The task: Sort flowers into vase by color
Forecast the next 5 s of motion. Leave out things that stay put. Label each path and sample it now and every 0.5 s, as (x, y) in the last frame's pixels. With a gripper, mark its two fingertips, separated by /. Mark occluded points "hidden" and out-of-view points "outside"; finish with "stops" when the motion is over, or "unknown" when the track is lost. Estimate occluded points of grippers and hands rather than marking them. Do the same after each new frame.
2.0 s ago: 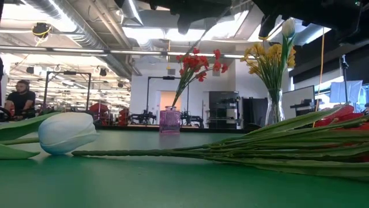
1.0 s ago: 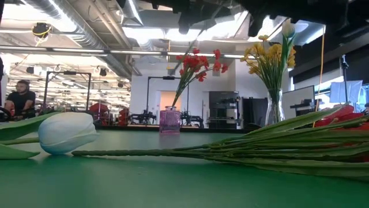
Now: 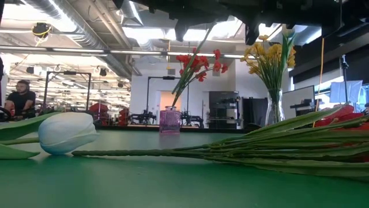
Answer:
dark pink tulip: (211, 26) (206, 27) (198, 23) (186, 24) (179, 26) (177, 36) (174, 49) (175, 61) (175, 67) (176, 72) (184, 74)
robot's left gripper: (228, 18)/(228, 17) (224, 10)/(224, 10) (213, 2)/(213, 2) (193, 10)/(193, 10) (184, 25)/(184, 25) (183, 35)/(183, 35) (180, 47)/(180, 47) (180, 60)/(180, 60) (181, 67)/(181, 67) (180, 75)/(182, 72) (167, 83)/(172, 79)
robot's right gripper: (220, 2)/(220, 3) outside/(222, 4) outside/(245, 3) outside/(259, 15) (269, 8)/(262, 27) (274, 18)/(266, 37) (276, 19)/(267, 38) stops

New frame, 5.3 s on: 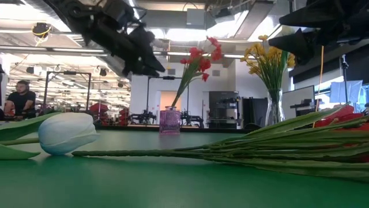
robot's left gripper: (160, 76)/(165, 71) (163, 47)/(163, 39) (149, 38)/(147, 28) (150, 40)/(149, 30) (152, 40)/(151, 30) (151, 40)/(150, 30) (151, 40)/(150, 30) (151, 40)/(150, 30) (152, 40)/(151, 30) (153, 39)/(153, 29) (160, 26)/(161, 14)
robot's right gripper: (277, 22)/(268, 42) (281, 7)/(270, 31) (313, 27)/(306, 56) outside outside outside outside outside outside outside (331, 89)/(331, 90)

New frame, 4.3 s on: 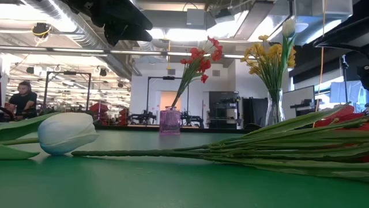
red tulip: hidden hidden hidden (295, 40) (239, 28) (212, 24) (210, 25) (201, 27) (196, 29) stops
robot's left gripper: (153, 39)/(152, 29) (155, 34)/(155, 24) (170, 16)/(172, 1) (200, 19)/(203, 3) (206, 20)/(208, 4) (205, 16)/(208, 1) (207, 13)/outside (206, 14)/outside (206, 18)/outside (206, 16)/(208, 1) (206, 11)/(207, 4)
robot's right gripper: outside (357, 109)/(358, 110) (299, 49)/(299, 50) outside outside outside outside outside outside outside outside

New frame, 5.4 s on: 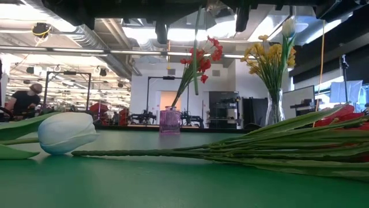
red tulip: (197, 30) (195, 29) (192, 28) (187, 29) (176, 32) (175, 39) (176, 50) (179, 55) (182, 59) (186, 64) (193, 72)
robot's left gripper: (207, 4)/(207, 4) (207, 7)/(207, 7) (202, 10)/(202, 10) (194, 13)/(194, 13) (178, 40)/(178, 40) (174, 46)/(174, 46) (176, 57)/(176, 57) (177, 62)/(177, 62) (179, 65)/(179, 65) (177, 71)/(180, 70) (176, 75)/(182, 73)
robot's right gripper: outside outside outside/(227, 1) (241, 7)/(239, 27) (255, 28)/(252, 47) (261, 27)/(259, 45) (258, 33)/(258, 50) (253, 42)/(256, 56) (252, 44)/(256, 56) (252, 44)/(257, 56) (253, 47)/(258, 59)

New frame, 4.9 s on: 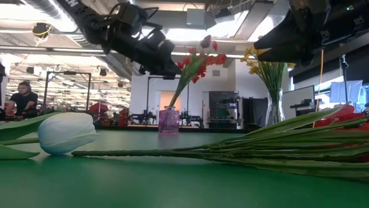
red tulip: (191, 69) (197, 81) stops
blue and white tulip: (44, 136) (44, 136) (44, 136) (44, 136) (44, 136) (44, 136) (44, 136) (49, 135) (59, 124) (62, 76) (82, 28)
robot's left gripper: (176, 74)/(181, 73) (177, 56)/(184, 55) (169, 25)/(169, 15) (113, 31)/(101, 12) (50, 27)/outside outside outside outside outside (50, 77)/(50, 77) outside
robot's right gripper: (253, 46)/(257, 58) (254, 49)/(258, 60) (255, 50)/(258, 62) (267, 37)/(268, 51) (306, 3)/(302, 24) (307, 3)/(303, 25) (306, 24)/(304, 43) (305, 44)/(304, 61) (305, 43)/(304, 61) (303, 41)/(304, 59) (302, 34)/(302, 54)

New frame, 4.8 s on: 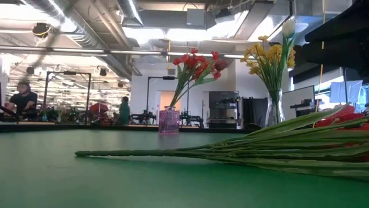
blue and white tulip: (58, 30) (118, 26) (178, 22) (202, 20) (203, 20) (204, 20) (233, 20) (269, 20) (278, 24) (288, 27) (282, 20)
robot's right gripper: (303, 40)/(304, 59) (266, 23)/(268, 44) outside outside outside outside outside outside (286, 1)/(286, 1) (293, 16)/(293, 16) (279, 32)/(279, 32)

